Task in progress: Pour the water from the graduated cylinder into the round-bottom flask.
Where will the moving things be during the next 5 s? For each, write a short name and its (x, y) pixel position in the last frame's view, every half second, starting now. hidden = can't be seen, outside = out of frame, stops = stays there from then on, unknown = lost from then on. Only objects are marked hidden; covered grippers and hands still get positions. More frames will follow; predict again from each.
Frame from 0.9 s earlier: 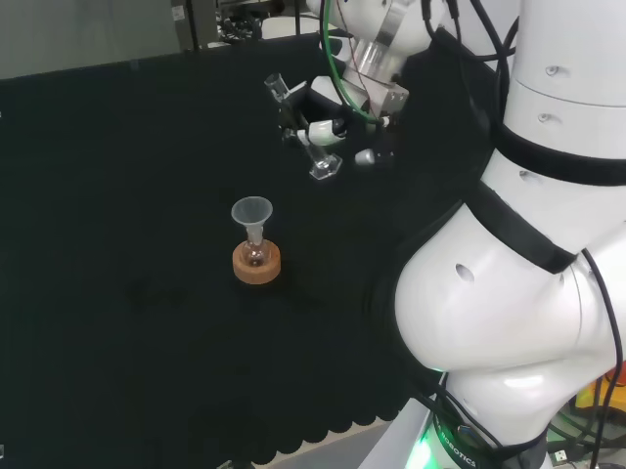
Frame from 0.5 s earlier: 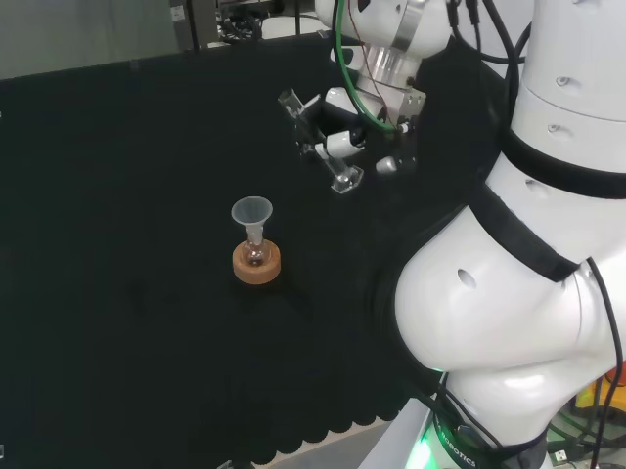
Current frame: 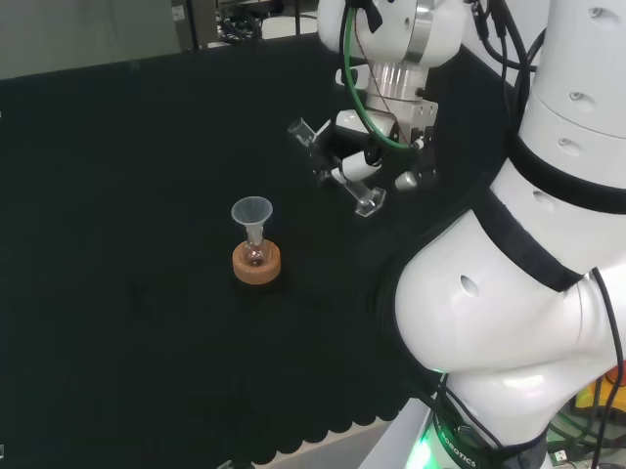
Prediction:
clear glass graduated cylinder: (335, 165) (336, 179) (338, 192) (339, 199) (339, 202) (337, 204) (332, 203) (328, 197) stops
robot's hand: (318, 176) (326, 186) (319, 189) (339, 230) (337, 225) (331, 222) (327, 223) (324, 216) stops

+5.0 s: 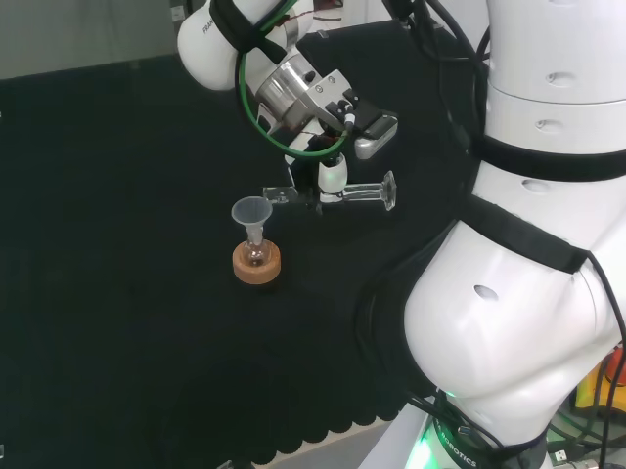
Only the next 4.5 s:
clear glass graduated cylinder: (328, 193) (326, 192) (325, 191) (325, 190) (325, 187) (326, 187) (323, 187) (323, 185) (330, 182) (325, 175)
robot's hand: (326, 213) (326, 211) (324, 210) (324, 209) (328, 206) (325, 207) (326, 205) (323, 204) (330, 200) (320, 195)

